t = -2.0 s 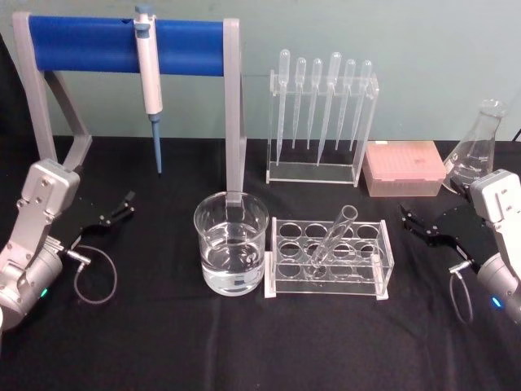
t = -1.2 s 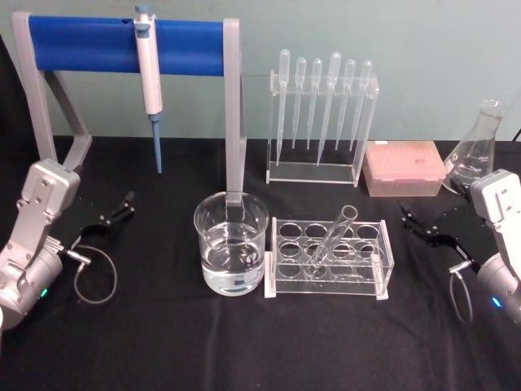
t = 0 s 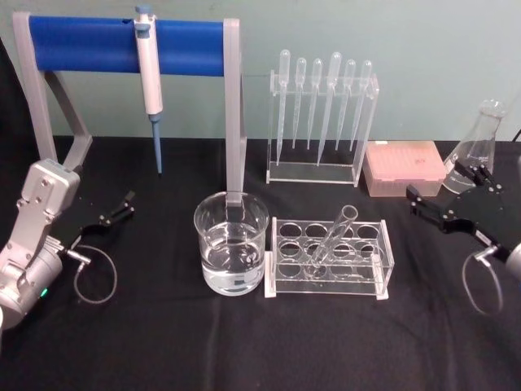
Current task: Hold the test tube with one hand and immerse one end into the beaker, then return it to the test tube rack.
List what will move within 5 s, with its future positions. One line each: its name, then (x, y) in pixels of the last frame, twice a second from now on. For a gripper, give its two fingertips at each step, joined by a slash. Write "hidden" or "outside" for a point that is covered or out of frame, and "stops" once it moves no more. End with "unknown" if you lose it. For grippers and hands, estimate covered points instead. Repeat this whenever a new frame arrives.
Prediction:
glass test tube: (330, 242) (330, 242) (330, 242) (330, 242) (330, 242) (330, 242) (330, 242) (329, 242) (329, 243) (330, 229) (324, 206)
robot's right gripper: (410, 194)/(456, 168) (409, 241)/(442, 204) (379, 266)/(403, 223) (359, 272)/(378, 224) (337, 262)/(357, 216) (324, 255)/(346, 210) (322, 250)/(344, 208) (326, 241)/(339, 216) (332, 234)/(337, 223) (333, 219)/(339, 208) (324, 196)/(329, 184)

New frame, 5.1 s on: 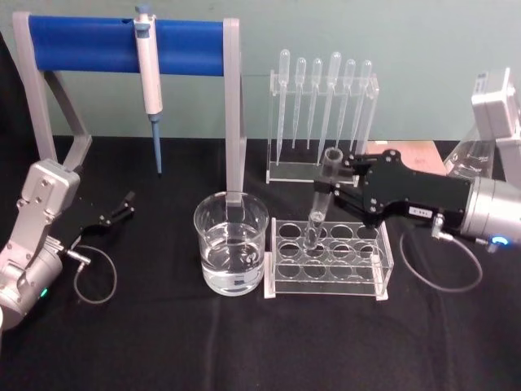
glass test tube: (322, 200) (289, 165) (272, 177) (255, 190) (238, 202) (237, 214) (238, 221) (239, 224) stops
robot's right gripper: (319, 185)/(324, 173) (285, 149)/(290, 135) (245, 147)/(250, 133) (235, 172)/(241, 159) (232, 188)/(237, 176) (233, 200)/(238, 187) (233, 210)/(238, 198) (233, 215)/(238, 203) stops

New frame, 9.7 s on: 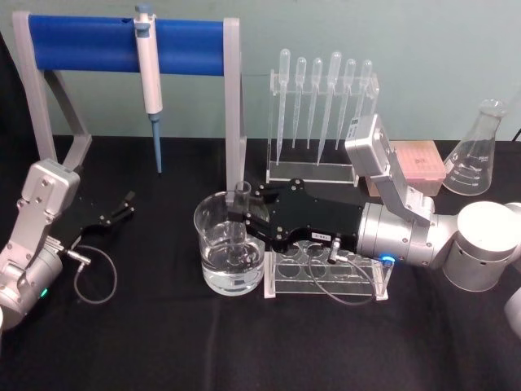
glass test tube: (239, 226) (239, 226) (239, 226) (239, 226) (239, 226) (239, 226) (238, 224) (235, 209) (249, 171) (269, 147) (297, 171)
robot's right gripper: (233, 215)/(238, 203) (233, 215)/(238, 203) (233, 215)/(238, 203) (233, 215)/(238, 203) (233, 215)/(238, 203) (233, 215)/(238, 203) (233, 215)/(238, 203) (229, 199)/(235, 187) (238, 154)/(244, 142) (271, 125)/(277, 111) (319, 141)/(325, 128)

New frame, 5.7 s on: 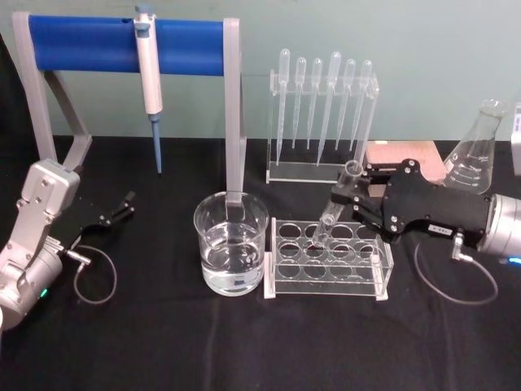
glass test tube: (335, 205) (337, 217) (331, 219) (327, 226) (329, 230) (331, 231) (332, 230) (332, 230) (330, 236) (328, 242) (323, 242)
robot's right gripper: (335, 195)/(340, 181) (338, 208)/(342, 194) (333, 211)/(337, 197) (327, 219)/(332, 205) (328, 224)/(333, 211) (329, 231)/(334, 217) (333, 227)/(338, 214) (331, 228)/(336, 215) (329, 235)/(333, 221) (325, 240)/(330, 227) (325, 241)/(330, 227)

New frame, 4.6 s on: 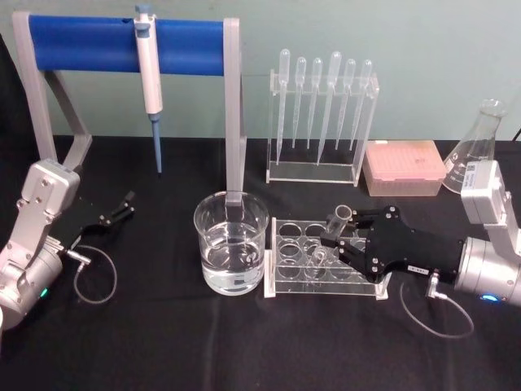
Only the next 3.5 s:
robot's right gripper: (325, 241)/(330, 228) (323, 242)/(330, 225) (318, 252)/(333, 211) (347, 197)/(380, 149) (378, 178)/(426, 152) (377, 187)/(428, 166) stops

